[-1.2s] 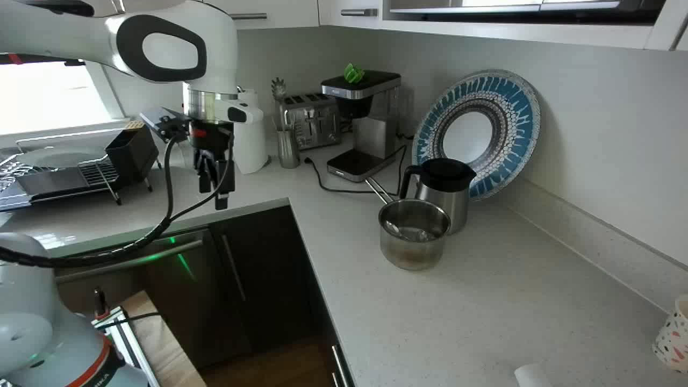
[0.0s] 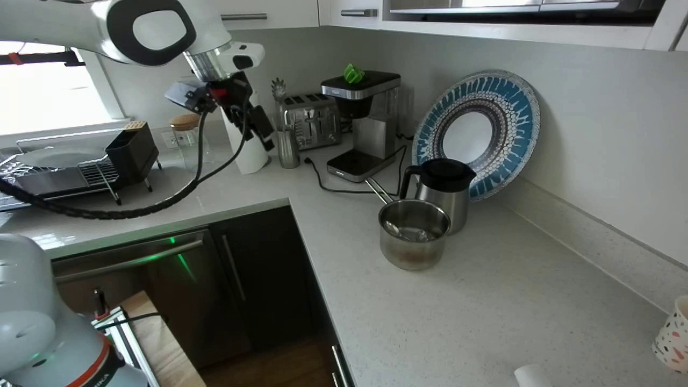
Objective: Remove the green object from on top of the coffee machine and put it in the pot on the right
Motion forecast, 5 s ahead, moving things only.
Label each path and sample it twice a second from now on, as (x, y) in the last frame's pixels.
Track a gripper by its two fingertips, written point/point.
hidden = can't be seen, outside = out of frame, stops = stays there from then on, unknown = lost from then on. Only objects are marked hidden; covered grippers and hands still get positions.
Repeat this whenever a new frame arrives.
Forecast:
green toy: (354, 74) (354, 74) (354, 74) (354, 74) (354, 74) (354, 74) (354, 74) (355, 73) (350, 67) (345, 60) (347, 69)
gripper: (271, 149)/(251, 140) (309, 75)/(287, 69) (318, 69)/(297, 62) (339, 66)/(323, 49) (344, 70)/(331, 48) (351, 68)/(338, 46) (353, 76)/(342, 53) (355, 74)/(344, 51) (356, 70)/(351, 59) (349, 62)/(346, 55) (352, 62)/(348, 55)

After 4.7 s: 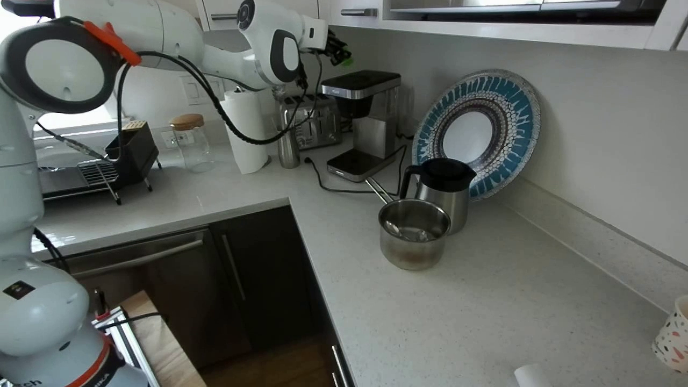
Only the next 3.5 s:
green toy: (343, 57) (350, 79) (333, 116) (333, 125) (367, 159) (396, 197) (401, 223) (409, 229)
gripper: (349, 55)/(345, 48) (356, 75)/(352, 69) (338, 112)/(337, 105) (338, 121)/(338, 114) (384, 140)/(385, 131) (402, 196)/(404, 187) (406, 222)/(409, 213) (402, 212)/(410, 189)

